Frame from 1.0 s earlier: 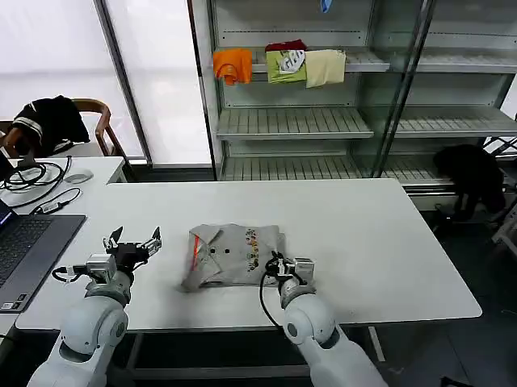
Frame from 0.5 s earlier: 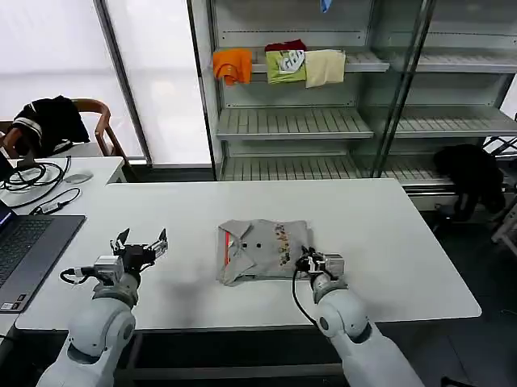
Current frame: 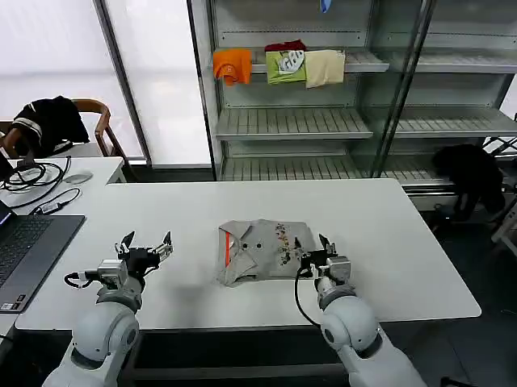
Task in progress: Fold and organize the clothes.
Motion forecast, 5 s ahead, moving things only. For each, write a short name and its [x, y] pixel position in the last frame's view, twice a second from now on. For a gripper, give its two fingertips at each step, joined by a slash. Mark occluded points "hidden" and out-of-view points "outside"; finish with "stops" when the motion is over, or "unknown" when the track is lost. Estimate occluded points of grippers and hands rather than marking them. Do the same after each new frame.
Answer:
robot's left gripper: [138, 232]/[168, 232] [139, 236]/[169, 235] [139, 236]/[169, 236] [140, 237]/[171, 236] [142, 238]/[172, 238] [141, 240]/[171, 240] [141, 241]/[172, 241] [136, 239]/[167, 239] [127, 237]/[159, 234] [132, 240]/[163, 237] [132, 244]/[164, 242]
robot's right gripper: [295, 236]/[322, 231] [268, 256]/[296, 250] [262, 262]/[288, 255] [269, 263]/[295, 256] [266, 224]/[293, 221] [250, 209]/[275, 206] [250, 222]/[274, 218] [251, 220]/[275, 216] [262, 194]/[289, 193] [355, 212]/[385, 215] [385, 220]/[418, 223]

